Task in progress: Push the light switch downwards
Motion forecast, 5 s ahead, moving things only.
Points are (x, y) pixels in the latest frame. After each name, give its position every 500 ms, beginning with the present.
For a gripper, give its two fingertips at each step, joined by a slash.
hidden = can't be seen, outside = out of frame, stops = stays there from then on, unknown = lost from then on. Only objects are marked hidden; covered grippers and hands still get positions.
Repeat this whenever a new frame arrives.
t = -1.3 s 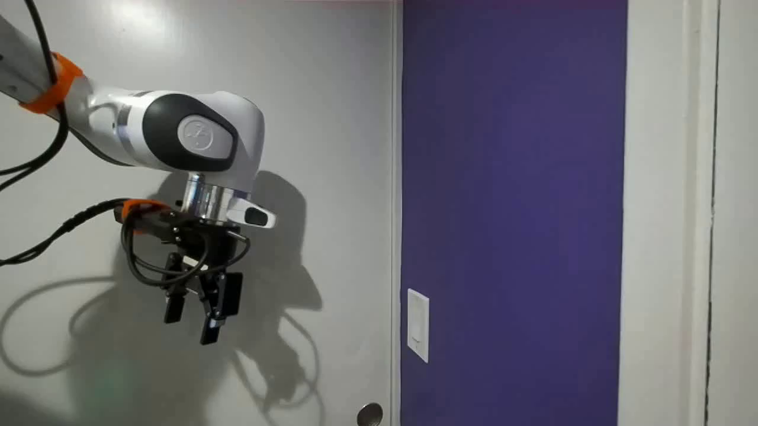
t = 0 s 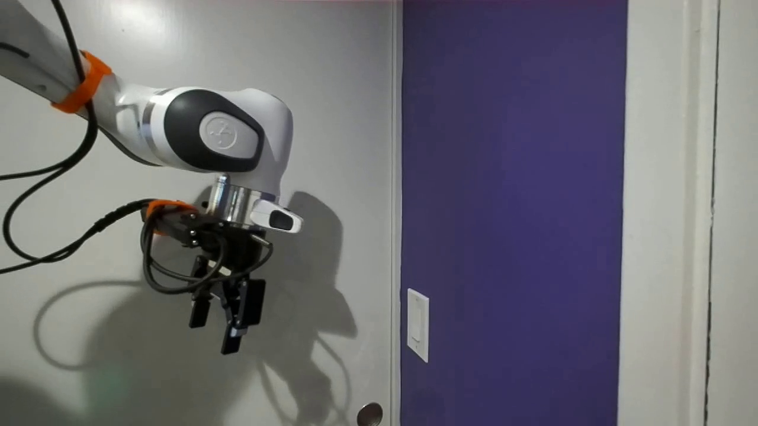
gripper: (229, 352)/(200, 329) (238, 355)/(209, 330) (272, 350)/(239, 333) (355, 330)/(317, 328) (381, 332)/(350, 327) (387, 338)/(358, 332) (407, 337)/(383, 326) (410, 338)/(386, 326) (409, 338)/(385, 326) (414, 334)/(390, 324) (419, 334)/(407, 330)

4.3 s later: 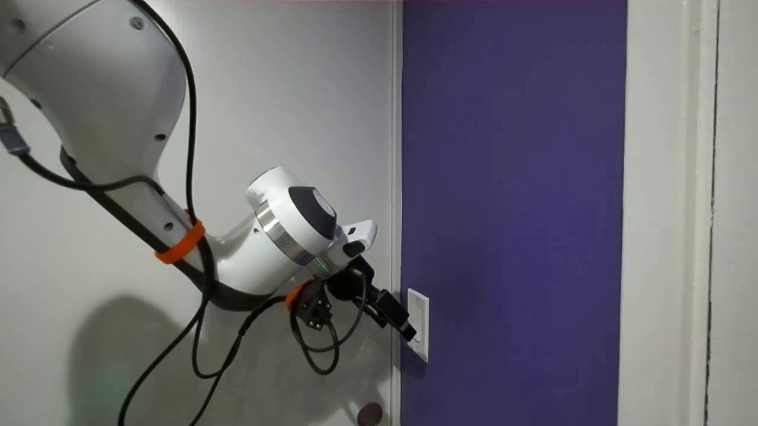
gripper: (410, 336)/(385, 324) (418, 335)/(400, 328) (414, 335)/(410, 333) (412, 335)/(412, 334) (411, 337)/(411, 337) (411, 341)/(411, 341) (403, 329)/(402, 329) (397, 329)/(397, 329) (399, 311)/(394, 312) (393, 293)/(374, 297) (378, 276)/(353, 282)

